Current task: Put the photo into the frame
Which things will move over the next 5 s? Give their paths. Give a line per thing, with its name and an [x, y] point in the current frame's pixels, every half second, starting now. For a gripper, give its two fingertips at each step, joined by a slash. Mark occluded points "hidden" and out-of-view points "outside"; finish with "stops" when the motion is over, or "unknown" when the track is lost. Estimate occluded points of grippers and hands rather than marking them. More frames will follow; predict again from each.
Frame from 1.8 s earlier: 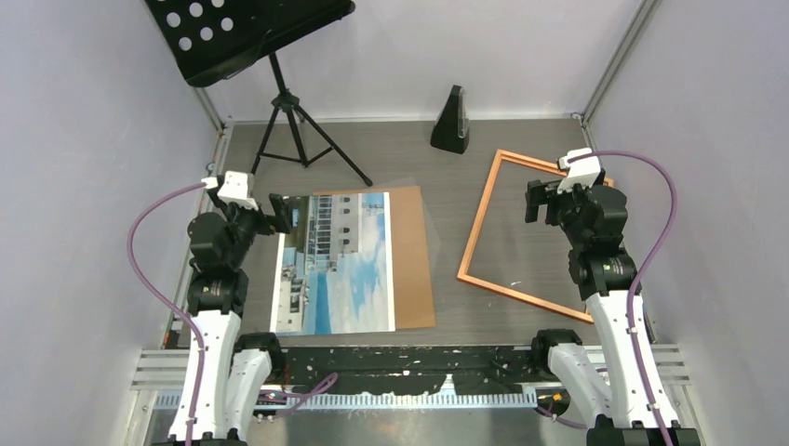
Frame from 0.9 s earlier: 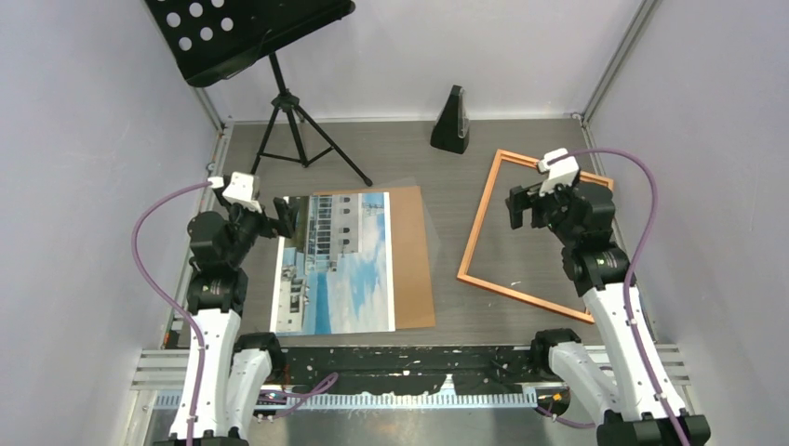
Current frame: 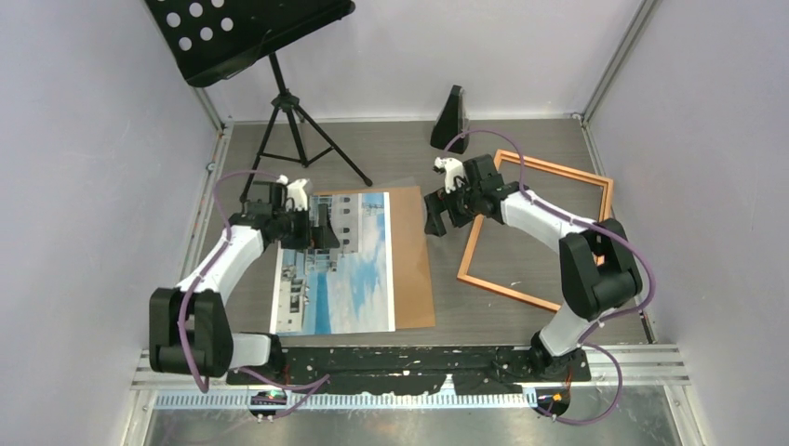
robot's left gripper: [310, 244]/[338, 243] [318, 257]/[345, 251] [320, 266]/[347, 257] [327, 265]/[352, 255] stops
robot's right gripper: [427, 230]/[451, 217] [426, 235]/[446, 228] [424, 234]/[443, 228] [420, 235]/[436, 230] [423, 232]/[436, 230] [427, 235]/[436, 236] stops

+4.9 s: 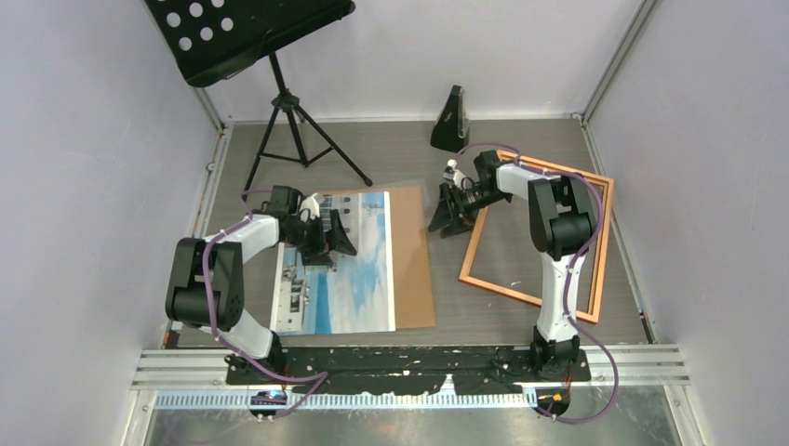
robot's right gripper: [429, 231]/[441, 237] [429, 226]/[440, 235] [432, 227]/[439, 235] [436, 231]/[442, 235] [441, 237]/[443, 239] [437, 240]/[440, 243] [433, 231]/[438, 233] [430, 218]/[437, 223] [429, 215]/[437, 223] [432, 213]/[438, 222] [433, 207]/[438, 218]

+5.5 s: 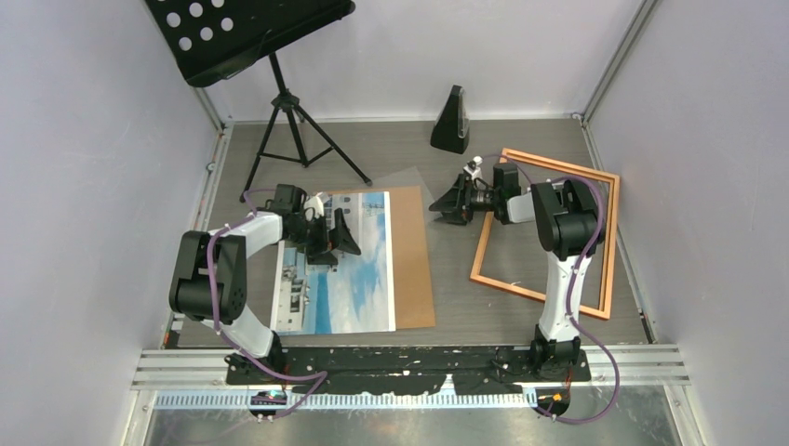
clear plastic sheet: [382, 249] [387, 245] [399, 239] [412, 234] [429, 227] [430, 214] [427, 204] [427, 201] [423, 203] [423, 204] [419, 209]
robot's left gripper: [337, 263]/[360, 253] [337, 263]/[360, 253] [337, 262]/[360, 254] [326, 253]/[353, 249] [327, 234]/[353, 234] [349, 227]/[371, 227] [366, 204]/[381, 207] [384, 197]/[390, 202] [391, 204]/[391, 205] [390, 208]/[390, 208] [387, 211]/[388, 211]
robot's right gripper: [429, 209]/[434, 218] [417, 221]/[422, 226] [418, 225]/[418, 226] [426, 215]/[426, 215] [446, 217]/[446, 217] [457, 204]/[457, 204] [459, 189]/[459, 189] [460, 187]/[460, 187] [458, 193]/[458, 193] stops

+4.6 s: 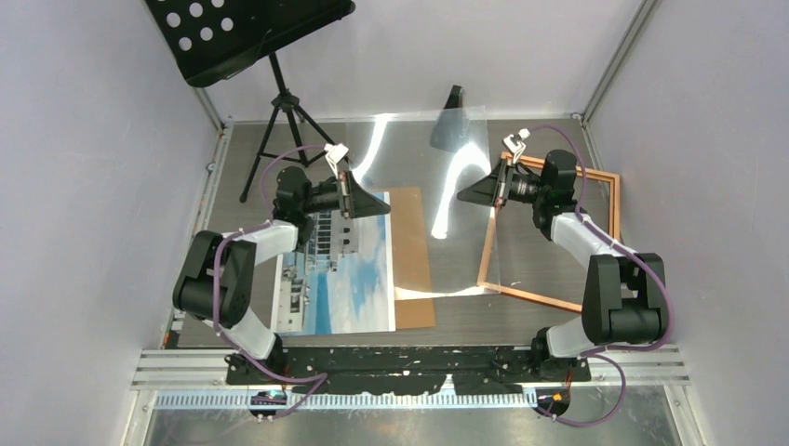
clear plastic sheet: [423, 205] [418, 210] [414, 216] [404, 215] [399, 218] [395, 217] [393, 211] [380, 200] [356, 193] [346, 192] [344, 192]
wooden picture frame: [554, 234] [554, 234] [554, 234] [554, 234] [554, 234] [554, 234] [543, 228] [513, 223] [498, 227] [492, 228] [491, 228]
robot's left gripper: [389, 208]/[389, 208] [388, 212]/[388, 212] [386, 216]/[386, 216] [378, 218]/[378, 218] [374, 220]/[374, 220] [368, 223]/[368, 223] [368, 216]/[368, 216] [363, 203]/[363, 203] [346, 195]/[346, 195] stops
robot's right gripper: [459, 195]/[459, 196] [457, 194]/[460, 198] [466, 194]/[477, 200] [494, 202]/[517, 207] [485, 222]/[512, 223] [484, 228]/[499, 228] [481, 233]/[487, 233] [452, 241]/[458, 240] [439, 250]/[444, 251] [431, 240]/[435, 242] [433, 240]/[434, 240]

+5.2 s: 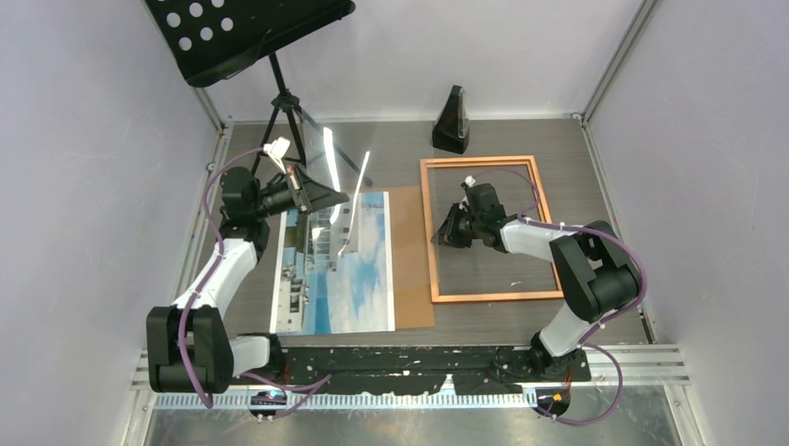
clear plastic sheet: [344, 192] [351, 192] [366, 190] [382, 198] [388, 201] [388, 201] [396, 199] [414, 199] [438, 204] [462, 208] [478, 205]
brown backing board: [370, 259] [370, 259] [370, 259] [370, 259] [370, 259] [370, 259] [367, 259] [360, 260] [354, 261] stops
robot's left gripper: [345, 196]/[345, 196] [345, 194]/[345, 194] [346, 193]/[346, 193] [361, 196]/[361, 196] [366, 198]/[366, 197] [366, 197]/[366, 197] [373, 193]/[373, 193] [393, 193]/[393, 193] [412, 191]/[412, 191] [437, 190]/[437, 189] [454, 185]/[454, 185]
robot's right gripper: [434, 240]/[434, 240] [447, 240]/[448, 240] [472, 218]/[494, 221] [533, 212]/[563, 216] [540, 227]/[564, 229] [554, 228]/[561, 229] [554, 229]/[561, 230] [539, 234]/[546, 234] [530, 236]/[542, 238] [541, 230]/[567, 237] [556, 238]/[581, 248]

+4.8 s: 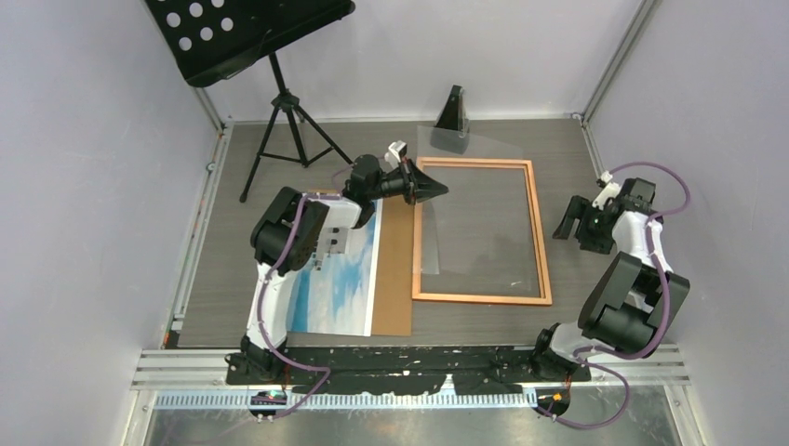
clear plastic sheet: [476, 206] [481, 206] [478, 216] [479, 219] [480, 223] [480, 224] stops
robot's left gripper: [448, 188]/[448, 188] [457, 186]/[457, 186] [462, 196]/[462, 196] [463, 198]/[463, 198] [462, 201]/[462, 201] [461, 204]/[461, 204] [459, 208]/[459, 208] [457, 212]/[457, 212] stops

